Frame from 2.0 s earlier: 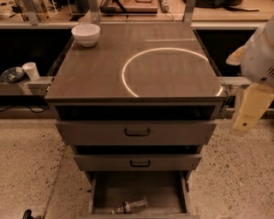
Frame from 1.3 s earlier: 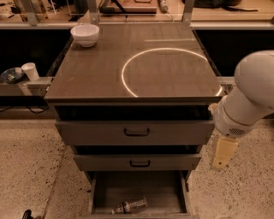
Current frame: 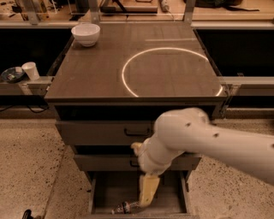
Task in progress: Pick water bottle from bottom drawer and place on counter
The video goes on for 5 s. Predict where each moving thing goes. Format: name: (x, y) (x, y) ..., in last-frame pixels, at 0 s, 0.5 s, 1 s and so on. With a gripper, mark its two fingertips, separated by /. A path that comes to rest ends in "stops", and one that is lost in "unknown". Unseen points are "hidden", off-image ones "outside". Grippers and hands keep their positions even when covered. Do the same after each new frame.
robot gripper: (132, 146)/(143, 206) (127, 156)/(140, 215) (135, 154)/(144, 211) (145, 152)/(150, 207) (150, 154)/(156, 206) (153, 157)/(161, 206) (150, 172)/(163, 213) (145, 188)/(162, 217) (142, 188)/(158, 217) (140, 184)/(155, 217) (141, 182)/(152, 217)

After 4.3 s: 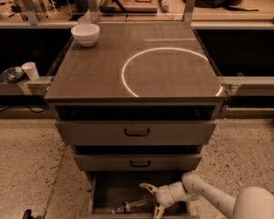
clear plastic water bottle: (131, 206) (131, 206) (131, 206) (131, 206) (131, 206) (131, 206) (131, 206) (130, 206) (130, 207) (131, 209) (137, 208)
robot gripper: (140, 185)/(156, 217) (141, 183)/(153, 217) (140, 184)/(149, 215) (139, 187)/(145, 211) (138, 191)/(140, 206) (137, 191)/(141, 208) (137, 193)/(141, 211) (136, 195)/(141, 212) (136, 198)/(140, 211) (138, 199)/(141, 213) (146, 198)/(148, 214)

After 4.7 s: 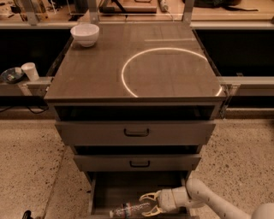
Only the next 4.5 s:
clear plastic water bottle: (132, 210) (140, 207) (153, 196) (168, 173) (178, 139) (183, 121) (188, 103) (188, 85) (177, 65) (164, 58)
robot gripper: (140, 200)/(143, 214) (149, 198)/(151, 214) (164, 187)/(166, 204) (180, 165)/(181, 184) (192, 132)/(191, 151) (198, 114)/(195, 134) (204, 97)/(200, 117) (204, 79)/(199, 99) (195, 60)/(186, 77) (179, 54)/(170, 69)

